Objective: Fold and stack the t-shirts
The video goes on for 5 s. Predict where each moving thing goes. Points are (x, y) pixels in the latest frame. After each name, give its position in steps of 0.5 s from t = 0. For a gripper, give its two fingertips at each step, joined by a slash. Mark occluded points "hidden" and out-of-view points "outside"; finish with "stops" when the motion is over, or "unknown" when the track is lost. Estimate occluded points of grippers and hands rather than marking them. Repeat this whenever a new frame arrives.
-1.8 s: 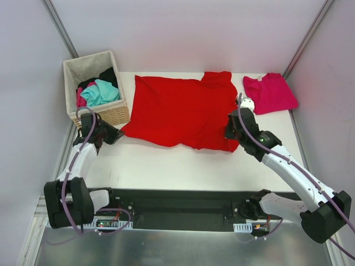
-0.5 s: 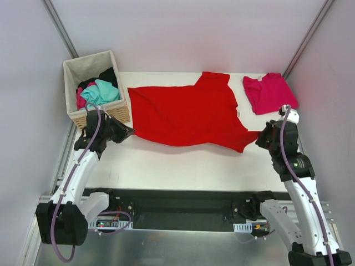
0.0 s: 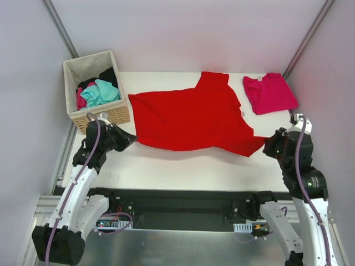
red t-shirt: (195, 117) (195, 124) (194, 130) (193, 128) (191, 124) (188, 120) (184, 122) (184, 125) (184, 127) (184, 125) (183, 124)
robot's left gripper: (136, 137)/(136, 137) (131, 146)/(131, 146) (127, 151)/(127, 151) (125, 146)/(125, 146) (126, 133)/(126, 133) (117, 125)/(117, 125) (117, 133)/(117, 133) (120, 143)/(120, 143) (124, 142)/(124, 142) (121, 135)/(121, 135) (115, 132)/(115, 132)
robot's right gripper: (266, 139)/(266, 139) (269, 149)/(269, 149) (256, 148)/(256, 148) (241, 131)/(241, 131) (238, 115)/(238, 115) (235, 112)/(235, 112) (235, 117)/(235, 117) (236, 129)/(236, 129) (226, 125)/(226, 125) (215, 109)/(215, 109) (218, 106)/(218, 106)

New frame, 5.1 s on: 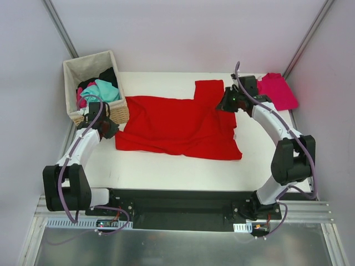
red t-shirt: (183, 124) (184, 124) (184, 124) (184, 124) (189, 126) (192, 127) stops
wicker basket with clothes: (97, 91) (97, 91) (97, 91) (97, 91) (97, 91) (97, 91) (97, 91) (97, 91) (91, 91) (84, 92) (83, 93)
robot's left gripper: (116, 131)/(116, 131) (113, 131)/(125, 118) (134, 142)/(147, 132) (131, 151)/(144, 142) (131, 147)/(144, 138) (130, 147)/(143, 137) (136, 108)/(150, 99) (159, 101)/(171, 92) (139, 109)/(150, 99) (127, 112)/(138, 101) (126, 109)/(137, 99)
robot's right gripper: (216, 108)/(216, 108) (210, 108)/(221, 110) (207, 136)/(224, 136) (207, 150)/(224, 151) (214, 147)/(230, 151) (228, 156)/(245, 163) (232, 149)/(250, 156) (231, 150)/(249, 157) (229, 152)/(247, 158) (226, 152)/(243, 158) (224, 153)/(242, 158)

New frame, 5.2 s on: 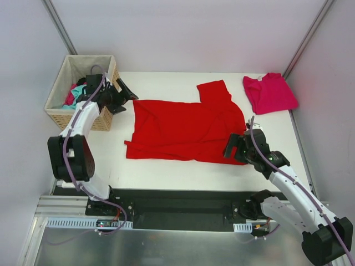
robot's left gripper: (126, 108)/(137, 97) (124, 141)/(137, 131) (121, 145)/(135, 136) (121, 149)/(134, 139) stops
robot's right gripper: (223, 151)/(241, 156) (225, 148)/(244, 152) (222, 135)/(239, 140) (218, 133)/(225, 135) (220, 133)/(226, 135) (222, 136)/(229, 138) (221, 137)/(226, 138) (223, 135)/(224, 136) (224, 133)/(224, 133) (223, 133)/(225, 133) (219, 126)/(219, 126)

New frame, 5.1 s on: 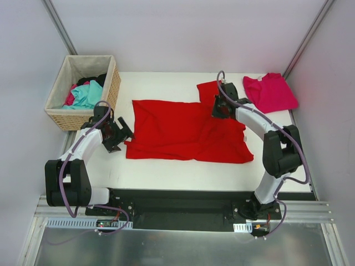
robot's left gripper: (121, 148)/(134, 138) (121, 148)/(134, 137) (123, 136)/(136, 127) (131, 146)/(144, 137) (147, 154)/(160, 148) (141, 154)/(155, 147) (133, 155)/(146, 146) (135, 153)/(147, 144) (133, 153)/(145, 144) (129, 153)/(140, 143) (120, 156)/(131, 145)
robot's right gripper: (213, 115)/(213, 115) (199, 111)/(202, 112) (198, 105)/(216, 108) (206, 137)/(224, 139) (209, 141)/(226, 143) (214, 146)/(231, 148) (217, 148)/(233, 151) (220, 148)/(236, 153) (223, 150)/(238, 157) (228, 146)/(241, 157) (236, 155)/(250, 167)

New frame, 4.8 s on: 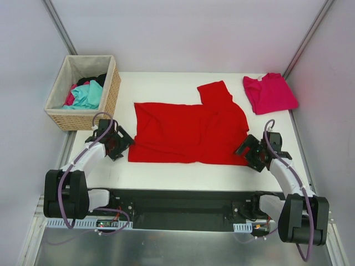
red t-shirt: (195, 129) (195, 129) (195, 129) (195, 129) (195, 129) (195, 130) (202, 134) stops
robot's left gripper: (123, 155)/(134, 144) (122, 154)/(133, 143) (134, 150)/(145, 141) (136, 153)/(146, 144) (135, 152)/(145, 143) (126, 156)/(135, 145) (118, 158)/(127, 147) (135, 151)/(145, 142) (144, 155)/(155, 147) (148, 154)/(159, 146) (148, 154)/(159, 147)
robot's right gripper: (234, 152)/(247, 164) (237, 152)/(251, 164) (229, 146)/(244, 155) (228, 149)/(243, 158) (229, 150)/(244, 160) (232, 149)/(246, 160) (239, 153)/(253, 164) (223, 146)/(239, 153) (214, 142)/(231, 146) (205, 134)/(222, 137) (198, 129)/(214, 132)

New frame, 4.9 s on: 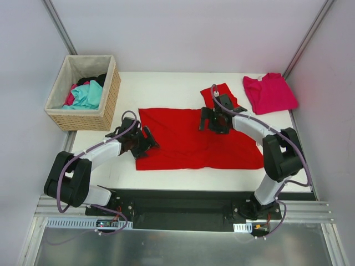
red t-shirt: (202, 134) (201, 132) (198, 130) (198, 130) (198, 130) (198, 130) (198, 130) (198, 130) (198, 131) (197, 136) (197, 145)
robot's left gripper: (148, 154)/(159, 147) (148, 154)/(159, 147) (143, 150)/(154, 143) (144, 118)/(155, 110) (154, 128)/(165, 121) (151, 140)/(163, 133) (149, 148)/(161, 140) (148, 152)/(160, 144) (147, 155)/(159, 148) (145, 158)/(157, 150) (141, 163)/(153, 155)
robot's right gripper: (199, 129)/(215, 132) (193, 125)/(208, 128) (194, 120)/(210, 123) (209, 109)/(226, 113) (218, 124)/(235, 128) (218, 131)/(235, 135) (218, 133)/(235, 137) (218, 133)/(235, 137) (216, 136)/(233, 141) (212, 145)/(229, 150) (216, 157)/(232, 163)

